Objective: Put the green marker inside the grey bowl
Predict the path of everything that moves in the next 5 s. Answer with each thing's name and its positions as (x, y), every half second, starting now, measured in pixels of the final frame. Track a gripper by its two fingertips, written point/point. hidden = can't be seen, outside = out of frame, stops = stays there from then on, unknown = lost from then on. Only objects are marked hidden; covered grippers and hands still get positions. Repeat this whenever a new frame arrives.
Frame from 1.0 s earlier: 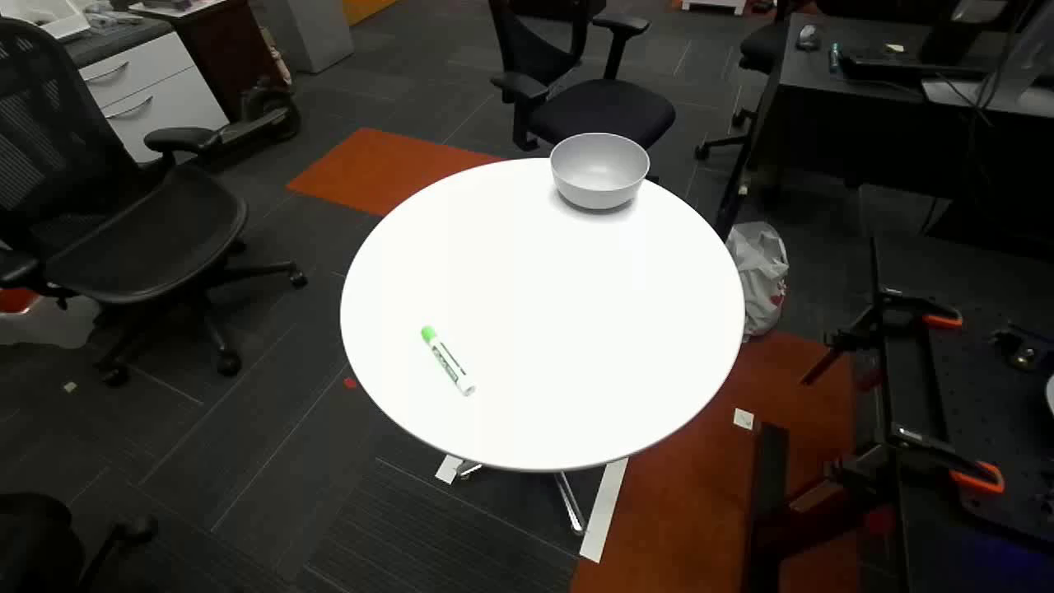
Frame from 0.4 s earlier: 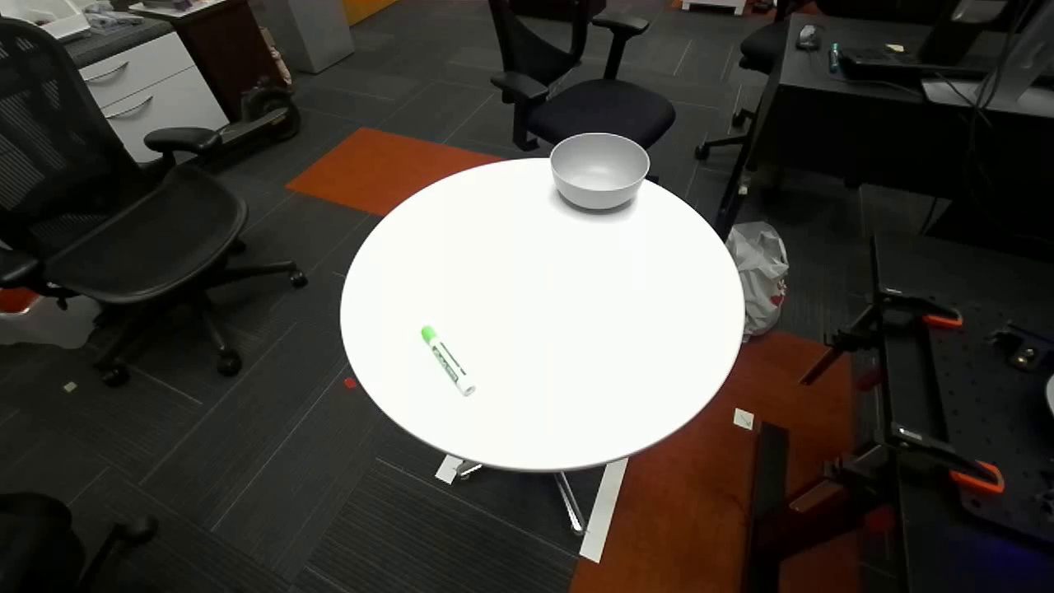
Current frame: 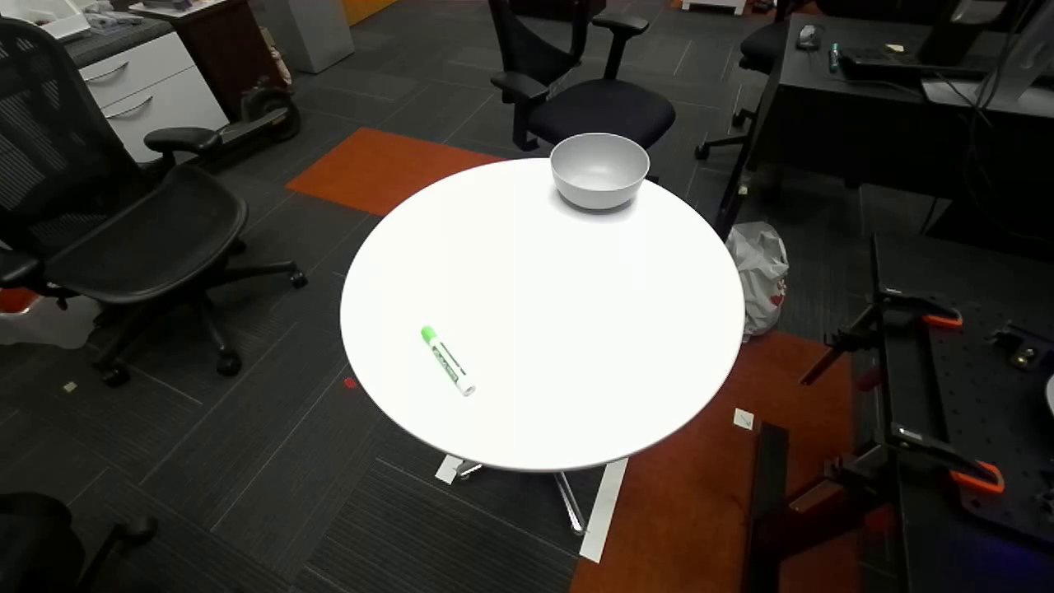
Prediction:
green marker: (448, 361) (448, 361) (448, 361) (448, 361) (448, 361) (448, 361) (448, 361) (448, 361) (448, 354) (448, 343) (448, 331)
gripper: (908, 9)/(931, 57) (826, 127)/(828, 190) (695, 265)/(637, 329) (604, 302)/(531, 357) (538, 298)/(465, 345) (510, 312)/(443, 356) (490, 315)/(429, 354) (482, 335)/(425, 374) (471, 347)/(418, 384) (457, 352)/(435, 366) (452, 342)/(440, 349)

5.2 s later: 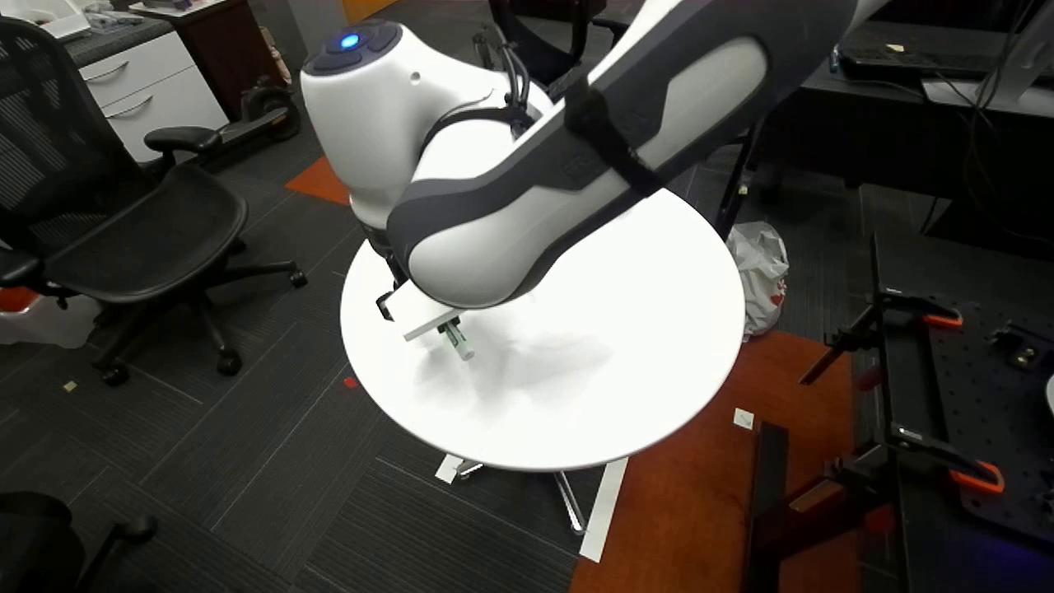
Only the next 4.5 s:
green marker: (448, 326) (519, 230) (626, 152) (672, 117) (667, 135) (666, 134) (651, 119) (630, 129) (616, 138) (613, 138)
gripper: (452, 319)/(440, 326) (518, 226)/(505, 232) (620, 146)/(608, 154) (672, 107)/(660, 114) (665, 128)/(654, 136) (666, 126)/(654, 134) (651, 104)/(640, 111) (632, 125)/(622, 131) (619, 138)/(608, 143) (616, 131)/(601, 137)

